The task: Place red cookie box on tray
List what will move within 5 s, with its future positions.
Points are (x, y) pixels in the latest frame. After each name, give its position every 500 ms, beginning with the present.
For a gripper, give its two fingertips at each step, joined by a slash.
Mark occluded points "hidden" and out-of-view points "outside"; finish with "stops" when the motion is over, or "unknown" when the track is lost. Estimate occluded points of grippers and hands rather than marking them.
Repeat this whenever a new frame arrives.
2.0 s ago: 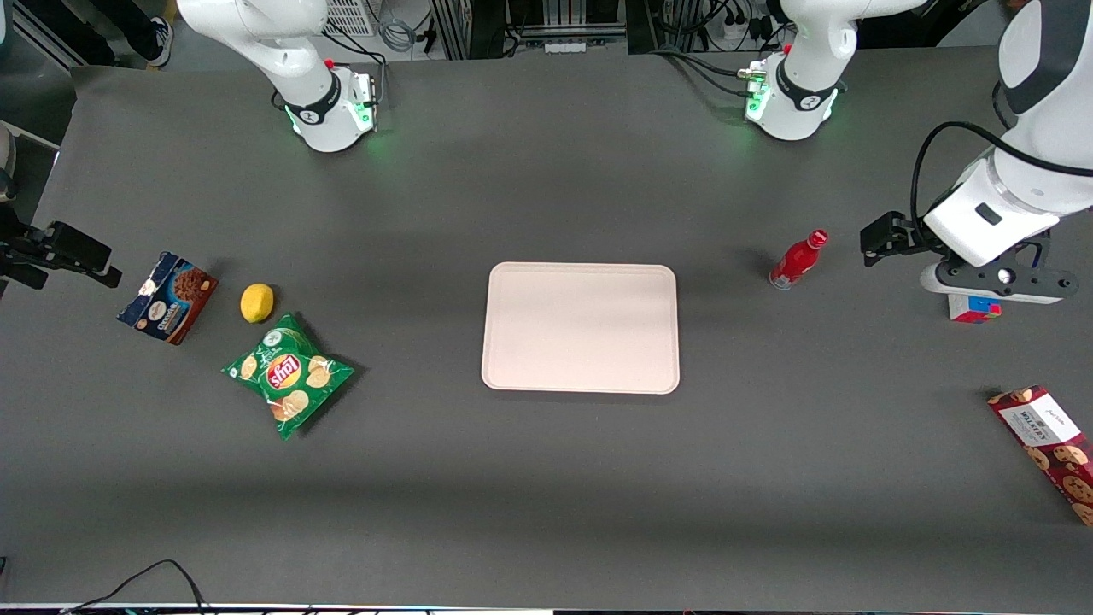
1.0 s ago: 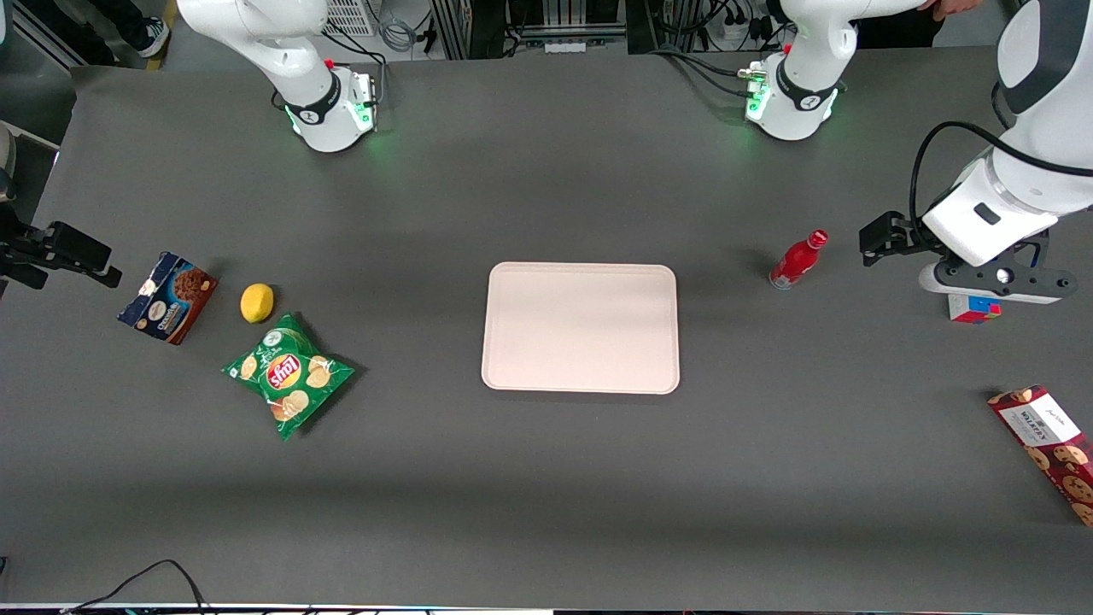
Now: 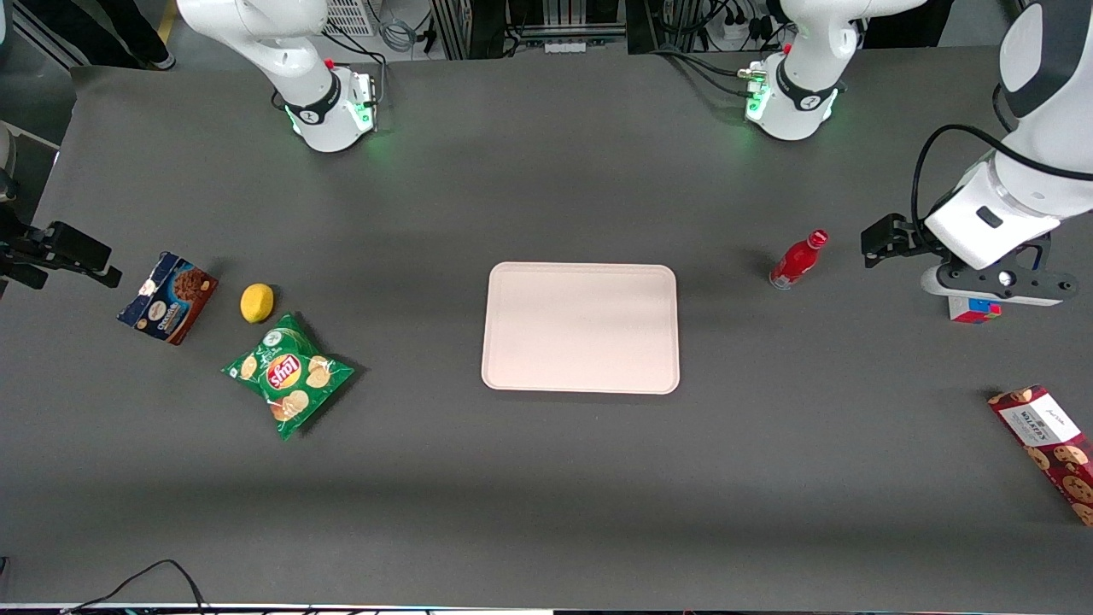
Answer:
gripper: (869, 262)/(939, 268) (900, 282)/(969, 284) (962, 298)/(1032, 293) (1051, 321)/outside outside (1084, 367)/outside (1066, 391)/outside (1055, 423)/outside (1053, 444)/outside (1048, 447)/outside (1044, 451)/(1089, 440)

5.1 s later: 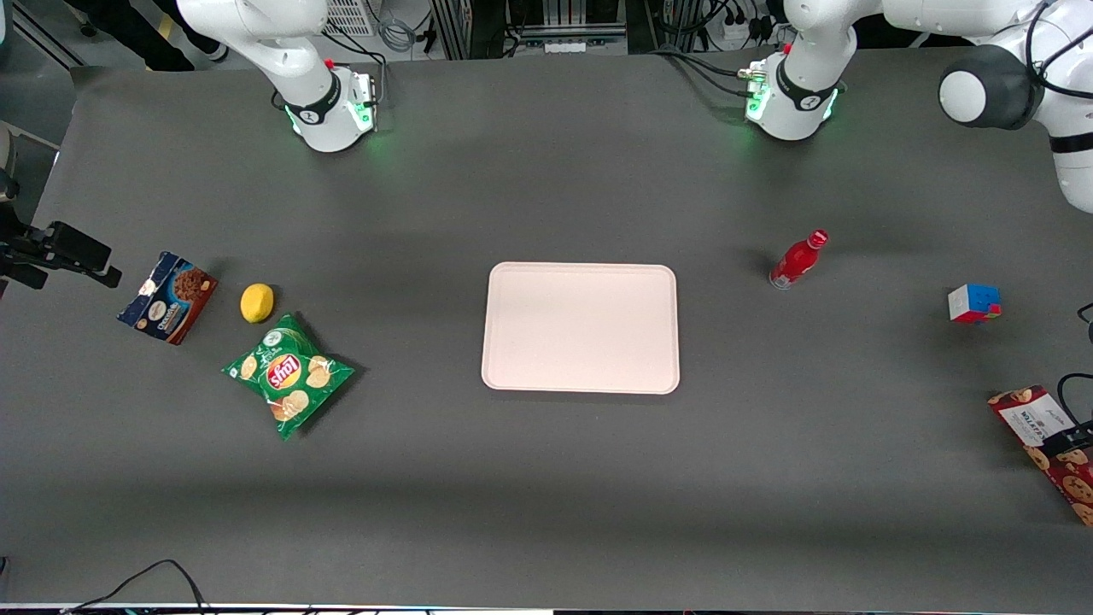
red cookie box: (1057, 456) (1057, 456) (1059, 457) (1080, 423) (1013, 388) (884, 366) (754, 344) (625, 323) (607, 317) (626, 316) (635, 317)
gripper: (1044, 452)/(1080, 443) (1048, 453)/(1068, 448) (1036, 452)/(1059, 451) (1070, 420)/outside (1071, 388)/outside (913, 373)/(938, 369) (726, 337)/(752, 332) (604, 301)/(628, 302) (595, 304)/(616, 306) (616, 305)/(636, 307) (636, 310)/(656, 311)

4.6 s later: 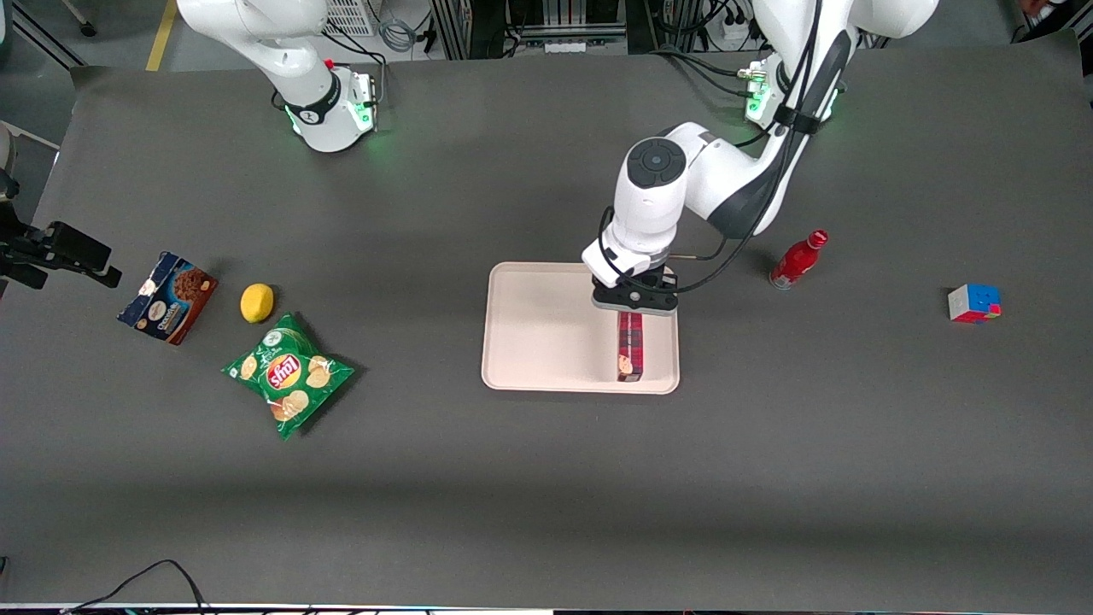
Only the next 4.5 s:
gripper: (619, 305)/(639, 308) (640, 310)/(659, 312) (639, 311)/(658, 313) (636, 310)/(660, 313) (626, 307)/(670, 312) (620, 314)/(666, 319) (659, 297)/(717, 302) (893, 301)/(964, 309) (920, 301)/(990, 306) unknown

